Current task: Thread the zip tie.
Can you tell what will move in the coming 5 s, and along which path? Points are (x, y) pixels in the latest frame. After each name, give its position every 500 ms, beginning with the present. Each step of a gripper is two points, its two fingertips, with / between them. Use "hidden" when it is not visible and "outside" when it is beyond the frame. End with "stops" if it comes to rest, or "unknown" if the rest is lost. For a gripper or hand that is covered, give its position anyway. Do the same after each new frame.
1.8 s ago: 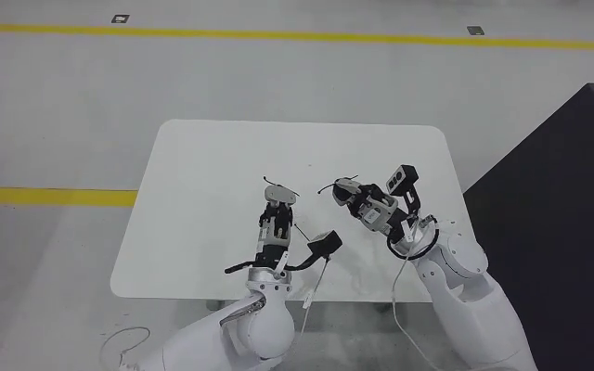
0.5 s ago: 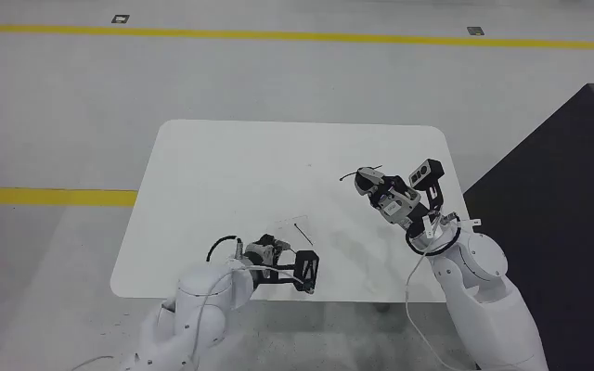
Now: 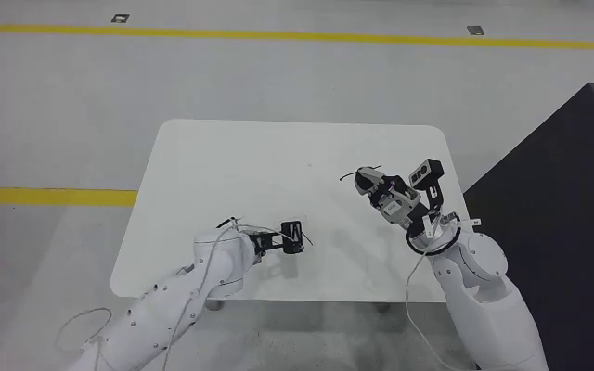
robot's left gripper: (264, 240)/(264, 241) (256, 254)/(256, 255) (256, 242)/(256, 258) (256, 217)/(258, 261) (246, 229)/(278, 254) (249, 219)/(281, 233) (236, 223)/(253, 172) (240, 218)/(233, 160) (269, 227)/(265, 161) (236, 188)/(210, 138) (226, 201)/(201, 152)

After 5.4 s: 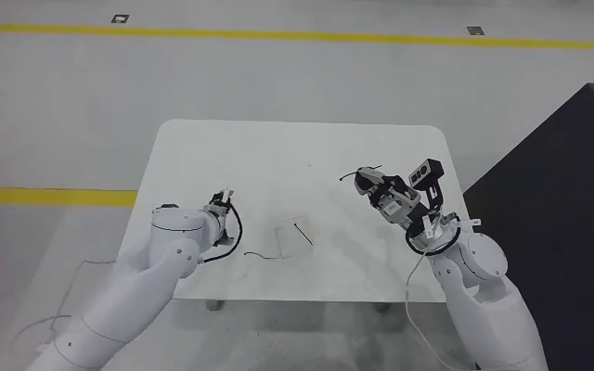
robot's left gripper: (224, 241)/(231, 186) (233, 268)/(246, 215) (248, 275)/(257, 224) (252, 272)/(258, 233) (253, 265)/(258, 237) (253, 262)/(257, 236) (255, 260)/(258, 240) (254, 263)/(256, 242) (252, 268)/(254, 243) (253, 263)/(255, 244) (254, 263)/(255, 244)

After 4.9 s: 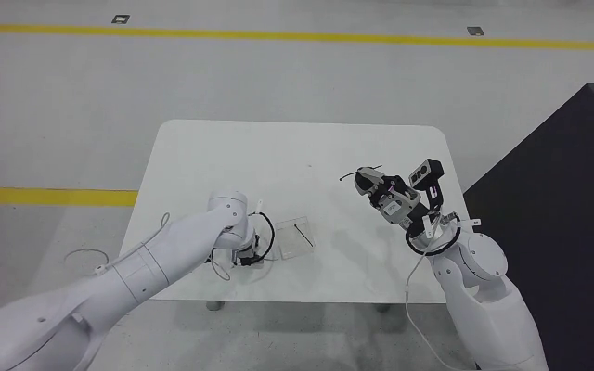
black zip tie: (262, 256) (262, 256) (262, 256) (262, 256) (262, 256) (259, 252) (264, 234) (269, 219) (265, 213) stops
black zip tie: (360, 171) (360, 171) (360, 171) (360, 171) (360, 171) (360, 171) (360, 171) (365, 170) (358, 181) (352, 190) (342, 190)
robot's left gripper: (253, 263)/(255, 244) (253, 254)/(253, 254) (252, 255)/(252, 254) (251, 260)/(252, 250) (251, 257)/(251, 247) (251, 252)/(251, 251) (252, 234)/(252, 233) (261, 225)/(261, 224) (249, 210)/(248, 210) stops
robot's right gripper: (358, 168)/(358, 169) (358, 168)/(358, 169) (358, 168)/(358, 169) (358, 168)/(358, 169) (358, 168)/(358, 169) (358, 168)/(358, 169) (358, 168)/(358, 169) (360, 168)/(360, 169) (350, 188)/(350, 188) stops

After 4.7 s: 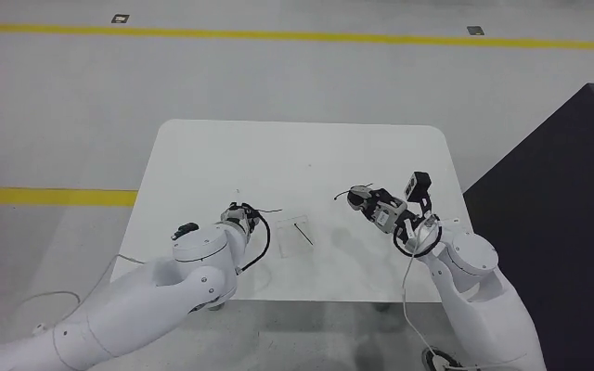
black zip tie: (262, 211) (265, 212) (270, 209) stops
black zip tie: (352, 190) (336, 189) (325, 193) (315, 205) (312, 207) stops
robot's left gripper: (249, 210)/(249, 210) (251, 210)/(251, 209) (257, 208)/(257, 207) stops
robot's right gripper: (350, 188)/(350, 188) (335, 188)/(335, 188) (324, 190)/(324, 191) (313, 204)/(313, 204) (309, 206)/(309, 206) stops

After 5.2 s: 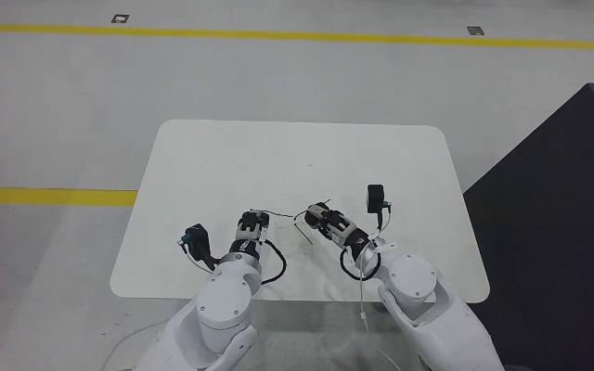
black zip tie: (272, 212) (273, 214) (273, 215) (275, 216) (277, 217) (277, 218) (275, 216) (275, 213) (275, 212) (261, 198) (257, 196)
black zip tie: (311, 209) (311, 209) (311, 209) (311, 209) (311, 211) (310, 213) (309, 211) (312, 207) (314, 204) (315, 220) (332, 227)
robot's left gripper: (258, 209)/(258, 209) (259, 210)/(259, 209) (259, 210)/(259, 210) (262, 212)/(262, 211) (264, 212)/(264, 212) (267, 214)/(267, 214) (262, 208)/(262, 207) (262, 207)/(262, 207) (261, 209)/(261, 209) (247, 196)/(247, 196) (249, 190)/(249, 190)
robot's right gripper: (309, 207)/(309, 207) (309, 207)/(309, 207) (309, 207)/(309, 207) (309, 207)/(309, 207) (308, 210)/(308, 210) (306, 211)/(306, 211) (306, 209)/(306, 209) (306, 205)/(306, 205) (312, 202)/(312, 202) (313, 217)/(313, 217) (326, 225)/(326, 226)

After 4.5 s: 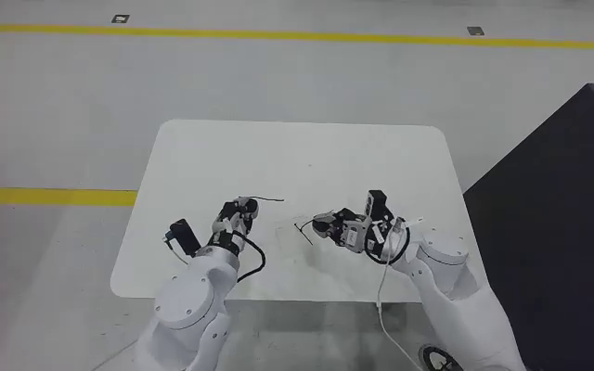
black zip tie: (261, 198) (257, 196) (253, 194) (255, 185) (225, 185) (200, 201) (192, 218) (237, 232) (260, 230) (281, 230) (291, 238)
black zip tie: (315, 220) (332, 227) (349, 234) (349, 234) (349, 234) (349, 234) (349, 234) (349, 234) (343, 238) (337, 241) (335, 242)
robot's left gripper: (247, 196)/(247, 196) (249, 190)/(249, 190) (239, 192)/(239, 192) (239, 181)/(238, 181) (207, 182)/(206, 182) (140, 208)/(139, 209) (152, 232)/(151, 233) (210, 233)/(210, 234) (271, 220)/(271, 221) (275, 225)/(275, 225) (292, 238)/(292, 239)
robot's right gripper: (313, 217)/(313, 217) (326, 225)/(326, 226) (339, 231)/(339, 232) (339, 231)/(339, 232) (339, 231)/(339, 232) (339, 231)/(339, 232) (339, 231)/(339, 232) (339, 231)/(339, 232) (327, 238)/(327, 238) stops

